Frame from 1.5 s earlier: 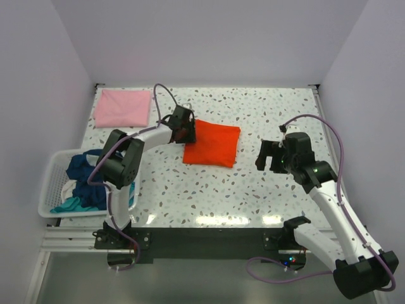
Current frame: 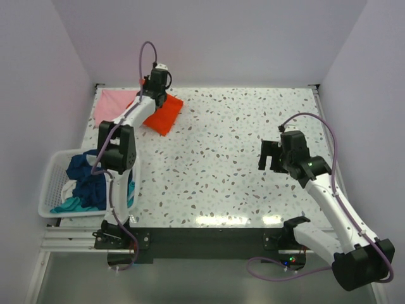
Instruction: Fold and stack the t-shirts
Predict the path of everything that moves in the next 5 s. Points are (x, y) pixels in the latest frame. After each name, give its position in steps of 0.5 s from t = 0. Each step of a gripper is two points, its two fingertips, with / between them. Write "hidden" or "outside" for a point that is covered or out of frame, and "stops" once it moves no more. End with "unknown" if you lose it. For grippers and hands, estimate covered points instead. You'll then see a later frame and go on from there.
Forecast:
folded orange t-shirt: (158, 110) (145, 102) (142, 98) (139, 94) (139, 91) (138, 87) (136, 91) (130, 99) (126, 103) (122, 104) (121, 104)
robot's left gripper: (143, 94)/(143, 94) (130, 88)/(130, 88) (128, 81)/(129, 81) (130, 78)/(131, 78) (132, 77)/(132, 77) (130, 73)/(131, 73) (127, 77)/(127, 77) (119, 87)/(119, 87) (112, 94)/(113, 94) (92, 95)/(112, 94) (99, 83)/(120, 77)

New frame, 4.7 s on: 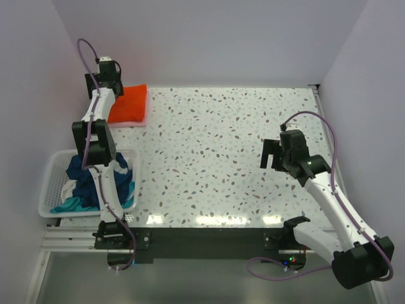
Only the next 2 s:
robot's left gripper: (93, 95)/(113, 93) (106, 77)/(128, 69) (153, 141)/(175, 137) (164, 165)/(186, 161) (161, 170)/(182, 165)
robot's right gripper: (263, 161)/(286, 164) (263, 160)/(286, 163) (259, 160)/(281, 163) (255, 167)/(276, 170) (253, 166)/(273, 170)

